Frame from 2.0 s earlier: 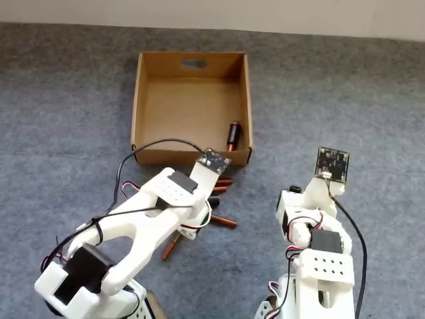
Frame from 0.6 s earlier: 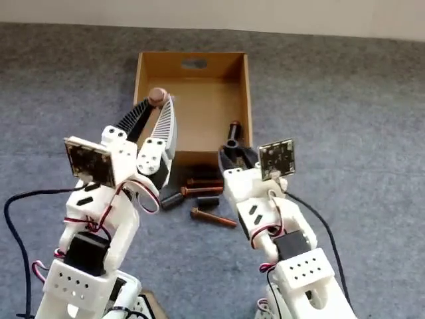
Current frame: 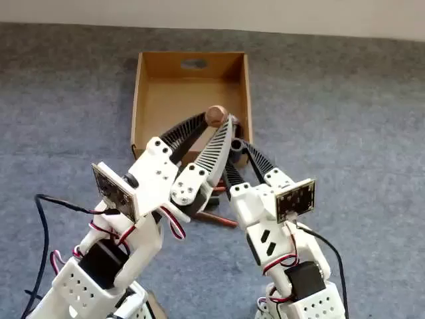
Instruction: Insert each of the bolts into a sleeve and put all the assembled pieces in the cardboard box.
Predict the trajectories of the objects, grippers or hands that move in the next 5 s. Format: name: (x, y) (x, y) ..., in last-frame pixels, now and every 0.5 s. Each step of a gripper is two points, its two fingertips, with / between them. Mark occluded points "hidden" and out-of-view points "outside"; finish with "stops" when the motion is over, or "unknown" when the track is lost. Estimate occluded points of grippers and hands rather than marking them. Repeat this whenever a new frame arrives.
copper bolt: (215, 120) (218, 116) (220, 112) (223, 109) (227, 112) (231, 115) (225, 116) (235, 114) (232, 119) (237, 119) (238, 120)
left gripper: (207, 115)/(230, 116) (210, 111)/(231, 113) (213, 107)/(233, 110) (216, 105)/(235, 107) (220, 107)/(239, 111) (224, 109)/(243, 114) (218, 110)/(238, 113) (228, 109)/(246, 114) (225, 114)/(244, 120) (230, 114)/(248, 120) (232, 115)/(250, 121)

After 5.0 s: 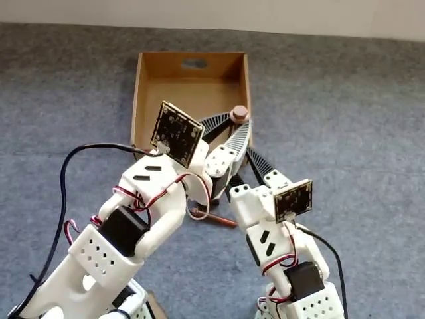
copper bolt: (238, 120) (234, 136) (232, 144) (230, 154) (230, 156) (221, 130) (212, 103) (211, 104) hidden hidden hidden
black sleeve: hidden hidden hidden (230, 158) (230, 160) (221, 134) (212, 107) (211, 104) hidden hidden hidden
left gripper: (232, 115)/(250, 121) (227, 131)/(244, 136) (225, 140)/(242, 145) (218, 152)/(233, 158) (155, 135)/(171, 136) (142, 150)/(156, 150) (128, 166)/(142, 165) stops
right gripper: (228, 155)/(244, 146) (225, 158)/(241, 150) (224, 158)/(241, 150) (222, 158)/(240, 152) (221, 159)/(240, 153) (212, 133)/(231, 127) (204, 106)/(221, 102) (205, 106)/(220, 103) (212, 119)/(226, 117) (218, 131)/(231, 129) (217, 135)/(231, 133)

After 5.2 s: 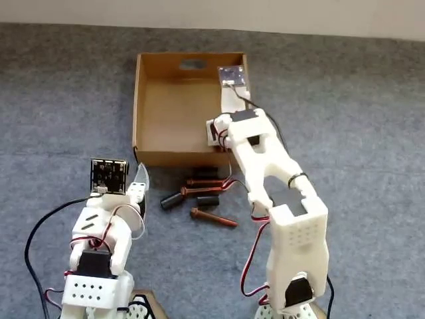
cardboard box: (193, 110) (194, 110) (195, 110) (194, 110) (193, 110) (188, 109) (184, 108) stops
copper bolt: hidden (225, 136) (225, 136) (225, 136) (224, 137) (219, 136) (214, 136) stops
black sleeve: hidden (225, 135) (225, 135) (225, 135) (224, 135) (219, 135) stops
assembled bolt and sleeve: hidden (240, 136) (240, 136) (239, 136) (237, 136) (232, 136) (227, 135) stops
left gripper: (126, 165)/(142, 163) (126, 165)/(142, 163) (126, 165)/(142, 163) (126, 165)/(142, 163) (126, 165)/(142, 163) (126, 165)/(142, 163) (126, 165)/(142, 163) (122, 165)/(138, 163) (110, 164)/(126, 162) (99, 164)/(115, 160) (97, 163)/(113, 160)
right gripper: (216, 137)/(231, 134) (216, 115)/(232, 112) (265, 99)/(280, 100) (267, 126)/(281, 127) (259, 131)/(273, 131) (253, 131)/(267, 131) (264, 119)/(278, 121) (271, 121)/(284, 121) (242, 160)/(252, 155) (213, 200)/(220, 188) (208, 206)/(215, 193)

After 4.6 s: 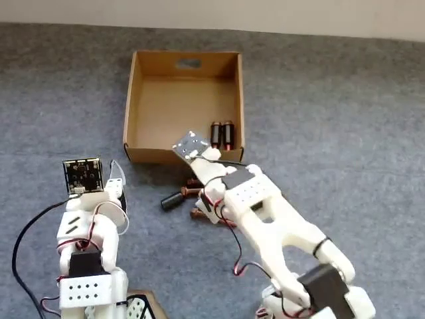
copper bolt: (213, 218) (210, 221) (207, 224) stops
right gripper: (207, 208)/(214, 195) (208, 205)/(215, 193) (209, 202)/(216, 191) (221, 203)/(230, 193) (251, 209)/(261, 201) (270, 213)/(280, 206) (272, 214)/(282, 207) (273, 219)/(284, 212) (273, 220)/(284, 213) stops

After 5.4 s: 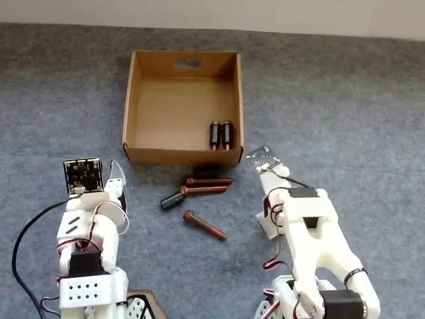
left gripper: (97, 163)/(113, 160) (97, 163)/(113, 160) (97, 163)/(113, 160) (97, 163)/(113, 160) (97, 163)/(113, 160) (97, 163)/(113, 160) (115, 172)/(130, 171) (117, 177)/(131, 177) (129, 180)/(144, 182) (145, 188)/(161, 192) (165, 200)/(180, 207)
right gripper: (274, 224)/(285, 216) (271, 221)/(283, 215) (268, 218)/(282, 214) (264, 219)/(279, 214) (266, 219)/(278, 215) (267, 211)/(279, 207) (266, 192)/(279, 191) (265, 196)/(278, 195) stops

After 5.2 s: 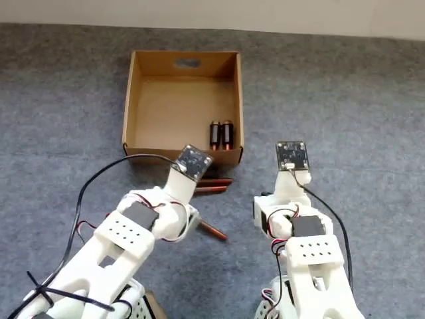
copper bolt: (205, 225) (205, 225) (205, 225) (203, 227) (200, 229) (197, 231) stops
left gripper: (173, 204)/(188, 213) (172, 206)/(187, 215) (174, 209)/(189, 219) (174, 210)/(189, 220) (175, 211)/(189, 222) (175, 211)/(189, 223) (170, 213)/(187, 216) (168, 212)/(186, 209) (171, 215)/(189, 212) (176, 218)/(193, 217) (180, 221)/(196, 221)

